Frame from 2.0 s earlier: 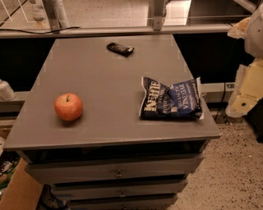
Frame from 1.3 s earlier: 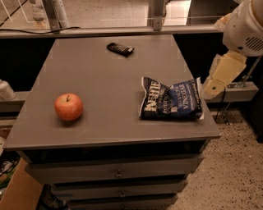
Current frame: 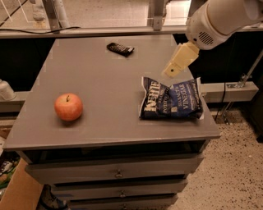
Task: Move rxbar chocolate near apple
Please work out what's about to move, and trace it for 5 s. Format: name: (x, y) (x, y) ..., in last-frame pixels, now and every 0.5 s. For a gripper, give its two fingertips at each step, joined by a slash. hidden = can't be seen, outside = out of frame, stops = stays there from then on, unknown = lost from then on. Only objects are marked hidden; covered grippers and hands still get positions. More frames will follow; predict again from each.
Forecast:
robot gripper with yellow fingers: (165, 76)/(187, 24) (146, 73)/(169, 28) (130, 69)/(153, 31) (115, 64)/(137, 33) (110, 62)/(130, 34) (109, 60)/(128, 35) (106, 59)/(124, 36) (108, 60)/(124, 38) (111, 60)/(125, 40) (111, 60)/(125, 41) (112, 58)/(121, 45)

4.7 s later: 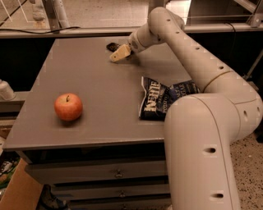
black rxbar chocolate bar: (120, 50) (115, 52) (112, 53) (111, 48) (109, 34) (110, 31) (109, 34) (106, 48) (99, 66) (95, 82) (93, 87)
robot gripper with yellow fingers: (111, 60)/(125, 41) (112, 58)/(119, 47) (112, 57)/(116, 50) (113, 52)/(116, 46) (114, 40)/(117, 31) (115, 38)/(118, 29) (114, 41)/(117, 32) (112, 53)/(113, 44) (106, 70)/(107, 61) (102, 85)/(102, 75) (100, 90)/(100, 80)

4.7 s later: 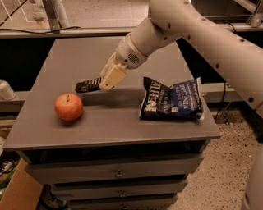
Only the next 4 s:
black rxbar chocolate bar: (95, 85) (93, 88) (92, 90) (92, 91) (92, 92) (95, 94) stops
robot gripper with yellow fingers: (101, 88)/(101, 78) (99, 91)/(99, 81) (97, 94)/(98, 83) (97, 95)/(98, 84) (96, 96)/(97, 86) (96, 97)/(99, 77) (99, 100)/(104, 66) (106, 96)/(114, 53) (118, 79)/(133, 38)

